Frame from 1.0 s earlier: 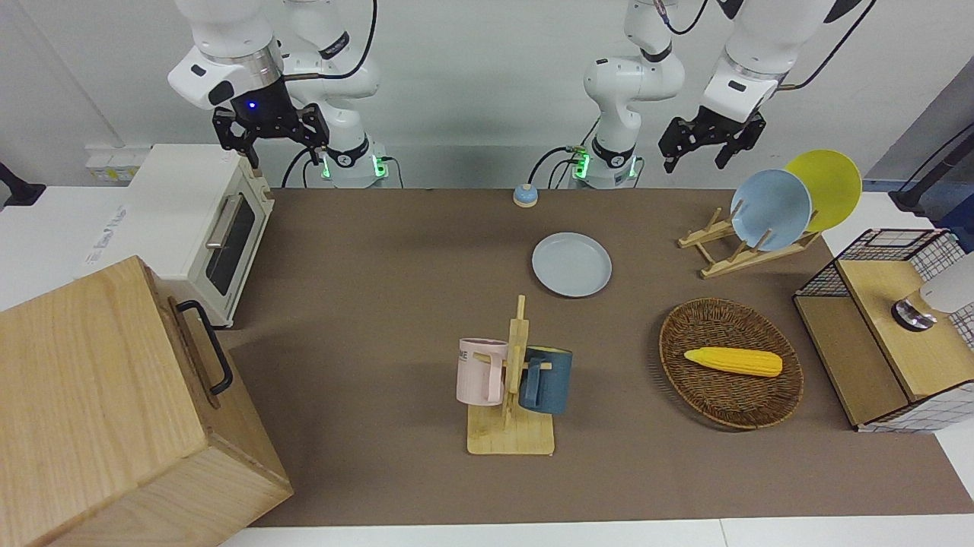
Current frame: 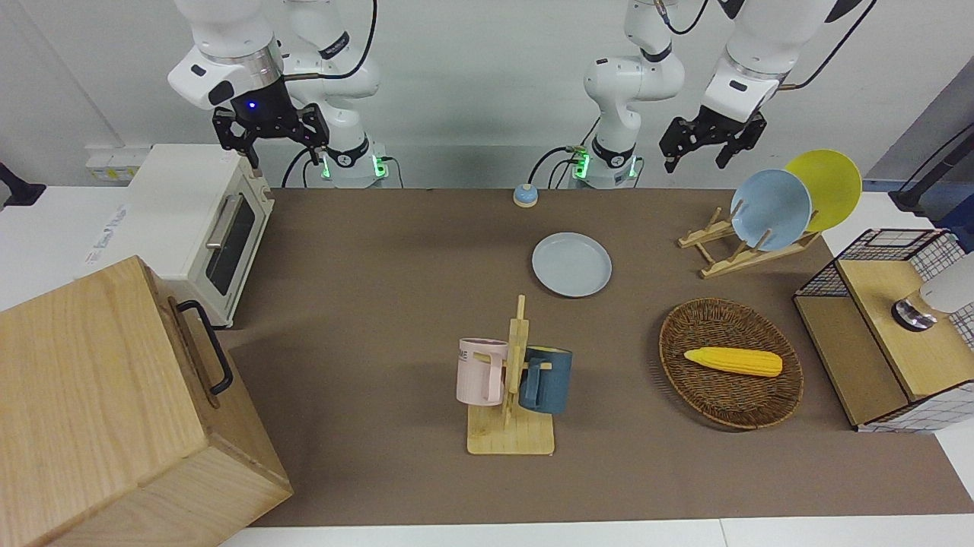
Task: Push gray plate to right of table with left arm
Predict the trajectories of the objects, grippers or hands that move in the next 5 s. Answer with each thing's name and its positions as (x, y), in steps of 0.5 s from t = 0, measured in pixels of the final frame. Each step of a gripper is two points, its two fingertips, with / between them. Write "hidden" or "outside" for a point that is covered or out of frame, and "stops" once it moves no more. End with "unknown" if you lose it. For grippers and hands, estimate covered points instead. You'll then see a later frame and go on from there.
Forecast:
gray plate: (572, 264) (572, 264) (572, 264) (568, 270) (550, 275) (491, 270) (449, 269) (423, 271) (414, 272) stops
right gripper: (668, 172)/(720, 167) (643, 199)/(688, 194) (613, 233)/(652, 227) (589, 259)/(606, 258) (567, 266)/(573, 267) (510, 260)/(517, 261) (470, 258)/(477, 260) (444, 261)/(450, 262) (434, 263)/(449, 263) (448, 262)/(488, 257) (464, 269)/(504, 263)

